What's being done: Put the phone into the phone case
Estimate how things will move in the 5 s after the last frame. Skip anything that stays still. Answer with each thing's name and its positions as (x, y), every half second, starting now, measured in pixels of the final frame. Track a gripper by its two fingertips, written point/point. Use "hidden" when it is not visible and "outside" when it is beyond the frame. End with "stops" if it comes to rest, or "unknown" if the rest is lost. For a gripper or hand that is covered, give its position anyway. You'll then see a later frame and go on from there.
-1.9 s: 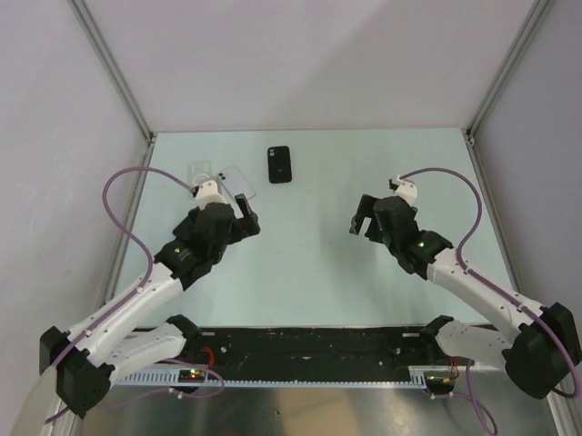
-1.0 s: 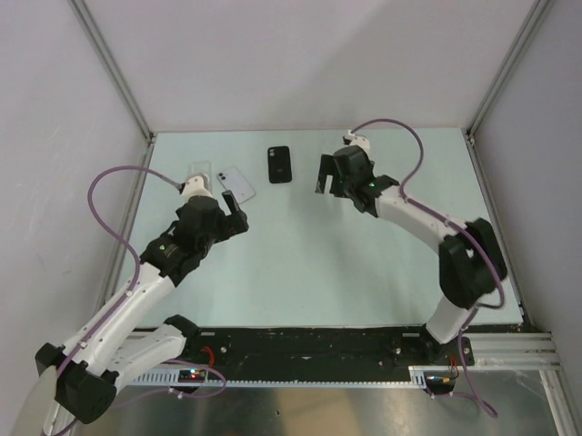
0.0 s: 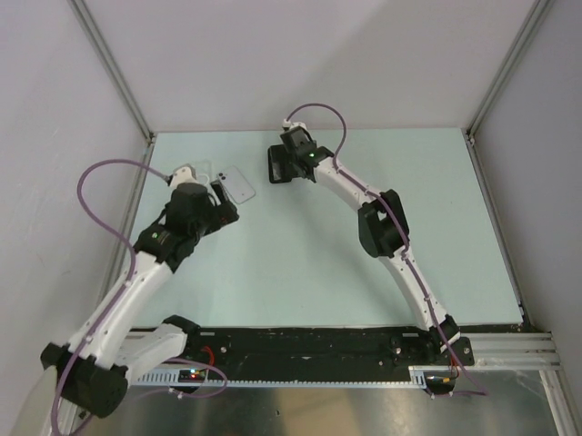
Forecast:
black phone case: (279, 164) (279, 164) (279, 164) (279, 164) (279, 164) (279, 164) (279, 164) (282, 178) (287, 197) (290, 211) (288, 211)
robot's left gripper: (204, 221)/(233, 207) (246, 176)/(257, 168) (260, 174)/(266, 169) (264, 175)/(268, 171) (266, 174)/(268, 172) (269, 173)/(270, 173) (270, 178)/(272, 176) (272, 180)/(273, 179) (279, 199)/(280, 198) (279, 223)/(291, 217) (235, 207)/(249, 197)
robot's right gripper: (281, 174)/(307, 169) (288, 165)/(308, 165) (289, 165)/(297, 169) (287, 164)/(294, 169) (289, 167)/(297, 172) (289, 170)/(293, 174) (289, 172)/(293, 175) (291, 175)/(294, 177) (298, 192)/(301, 193) (293, 215)/(313, 218) (282, 229)/(307, 218)

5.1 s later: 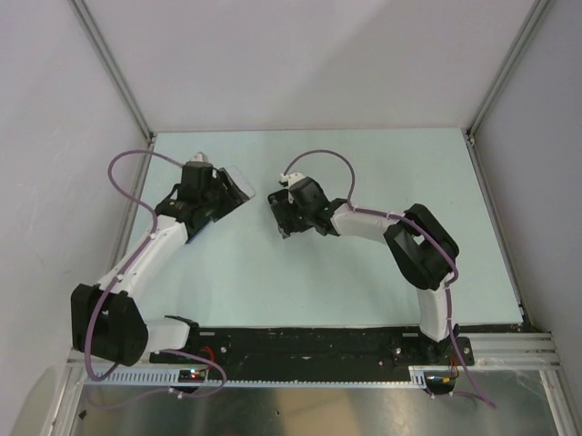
black phone case: (287, 211) (287, 211) (287, 211) (284, 208) (277, 211) (287, 214) (304, 214) (306, 214) (306, 214) (306, 214) (299, 218)
robot's left gripper: (233, 208)/(248, 198) (228, 211)/(244, 200) (228, 212)/(244, 201) (229, 212)/(244, 201) (235, 216)/(251, 206) (241, 219)/(256, 209) (260, 217)/(275, 207) (246, 205)/(261, 194) (183, 223)/(196, 207) (180, 227)/(192, 212) (172, 227)/(187, 210)
robot's right gripper: (282, 229)/(306, 217) (282, 226)/(305, 211) (284, 228)/(304, 214) (288, 211)/(301, 211) (278, 212)/(280, 227) (288, 208)/(291, 229) (299, 211)/(307, 232) (322, 228)/(340, 241) (344, 211)/(351, 213) (334, 211)/(340, 212) (321, 220)/(326, 221)

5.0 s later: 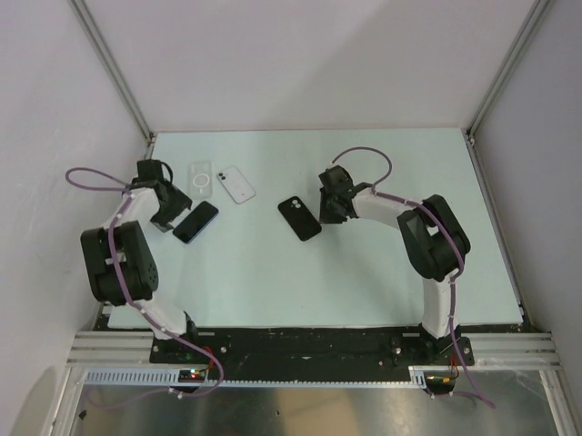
blue phone with black screen: (195, 222) (195, 222) (202, 230) (211, 240) (212, 257) (212, 257) (213, 257) (220, 257) (247, 246) (253, 243) (253, 243)
robot's left gripper: (172, 226)/(187, 210) (177, 214)/(182, 208) (189, 216)/(192, 212) (205, 229)/(209, 226) (214, 241)/(221, 235) (178, 257)/(181, 253) (181, 262)/(183, 260) (190, 259)/(191, 258) (222, 263)/(224, 262) (229, 249)/(234, 246) (232, 235)/(240, 231)
robot's right gripper: (321, 221)/(326, 221) (322, 215)/(327, 216) (322, 211)/(327, 212) (322, 212)/(326, 212) (310, 218)/(314, 218) (270, 246)/(274, 245) (250, 256)/(253, 255) (250, 258)/(254, 258) (272, 235)/(275, 235) (278, 220)/(287, 220) (272, 241)/(291, 243)

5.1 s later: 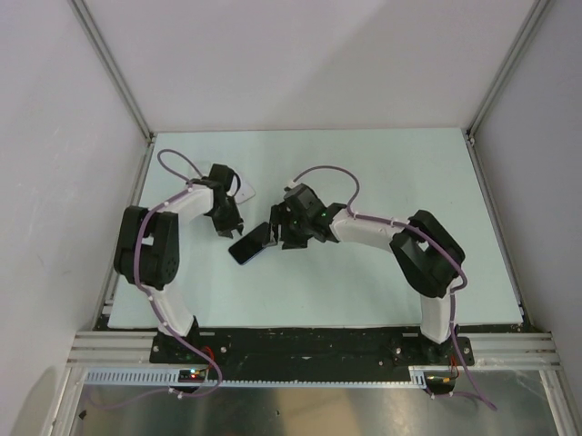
black phone case: hidden hidden hidden hidden (299, 218) (299, 218) (300, 218) (300, 218) (297, 220) (284, 225) (269, 232)
blue phone with black screen: (253, 243) (256, 248) (267, 251) (271, 252) (272, 253) (275, 255) (285, 260) (299, 263) (310, 265) stops
robot's left gripper: (233, 236)/(240, 234) (240, 248)/(242, 247) (252, 253)/(253, 252) (251, 262)/(254, 260) (232, 237)/(235, 234) (238, 212)/(245, 206) (273, 206)/(284, 202) (272, 207)/(281, 204) (280, 211)/(283, 210) (267, 211)/(267, 211) (252, 217)/(252, 217)
robot's right gripper: (265, 243)/(283, 246) (262, 248)/(280, 252) (264, 247)/(280, 251) (260, 244)/(285, 246) (262, 260)/(289, 248) (265, 263)/(284, 252) (283, 272)/(302, 262) (299, 274)/(319, 266) (304, 274)/(325, 266) stops

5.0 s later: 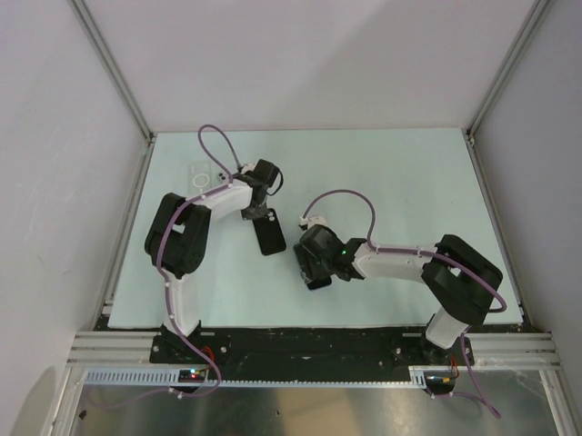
black phone case: (268, 232) (274, 235) (280, 239) (286, 244) (288, 248) stops
blue phone with black screen: (313, 266) (313, 262) (309, 254) (301, 249) (297, 247) (295, 248) (291, 250) stops
robot's left gripper: (252, 217)/(252, 217) (259, 220)/(259, 220) (265, 224)/(265, 224) (272, 231)/(272, 231) (272, 234)/(272, 234) (274, 234)/(274, 234) (270, 236)/(275, 233) (265, 226)/(272, 223) (267, 243)/(268, 243) (272, 246)/(272, 246) (273, 247)/(273, 247)
robot's right gripper: (305, 274)/(325, 266) (306, 270)/(326, 263) (301, 264)/(321, 258) (292, 258)/(312, 251) (290, 257)/(310, 248) (288, 258)/(308, 249) (282, 261)/(306, 251) (279, 255)/(304, 245) (294, 235)/(306, 232) (292, 232)/(300, 230) (294, 233)/(299, 232)

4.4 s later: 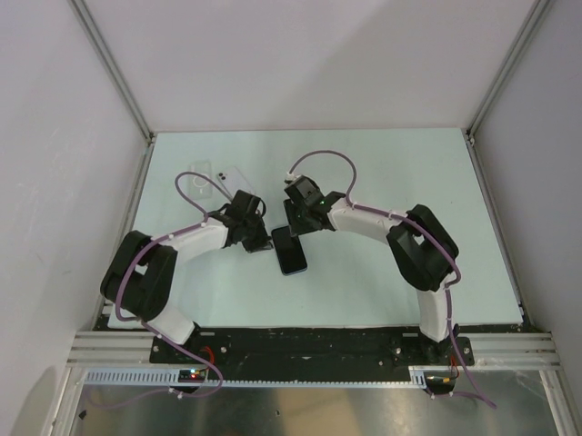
robot's left gripper: (272, 246)/(272, 246) (273, 247)/(273, 247) (273, 249)/(273, 249) (274, 249)/(274, 249) (273, 247)/(273, 247) (269, 213)/(274, 211) (277, 214)/(280, 213) (279, 224)/(280, 224) (265, 229)/(265, 229) (262, 249)/(262, 249) (262, 249)/(262, 249)
robot's right gripper: (292, 231)/(300, 229) (294, 232)/(299, 231) (294, 233)/(298, 232) (294, 233)/(296, 232) (291, 232)/(296, 230) (301, 227)/(311, 225) (314, 276)/(317, 276) (305, 272)/(307, 272) (309, 257)/(311, 257) (317, 232)/(322, 232) (315, 225)/(322, 225)

